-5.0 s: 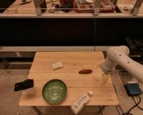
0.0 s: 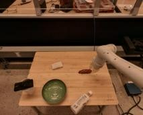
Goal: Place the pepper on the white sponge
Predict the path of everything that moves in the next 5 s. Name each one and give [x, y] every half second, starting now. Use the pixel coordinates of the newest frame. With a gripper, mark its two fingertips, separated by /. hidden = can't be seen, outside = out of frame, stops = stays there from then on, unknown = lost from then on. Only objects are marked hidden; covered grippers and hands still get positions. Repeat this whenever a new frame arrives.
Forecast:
dark red pepper: [85, 72] [85, 71] [84, 70] [83, 69] [82, 68] [82, 68] [81, 67] [80, 66] [80, 65] [79, 65] [78, 64]
robot's right gripper: [92, 73]/[89, 66] [90, 73]/[87, 66] [91, 75]/[86, 64] [90, 75]/[84, 64] [88, 75]/[83, 65] [87, 74]/[83, 67] [86, 73]/[83, 68] [85, 71]/[83, 67] [85, 69]/[83, 65] [85, 68]/[82, 64] [81, 65]/[79, 61]

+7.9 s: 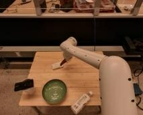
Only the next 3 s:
dark red pepper: [65, 61] [63, 60] [60, 59] [59, 59] [56, 60] [56, 61] [56, 61]
robot's right gripper: [67, 62]/[65, 58] [65, 59]/[64, 58] [62, 58]/[62, 57] [61, 59]/[61, 58] [59, 60]/[58, 58] [60, 63]/[57, 57] [60, 64]/[56, 56]

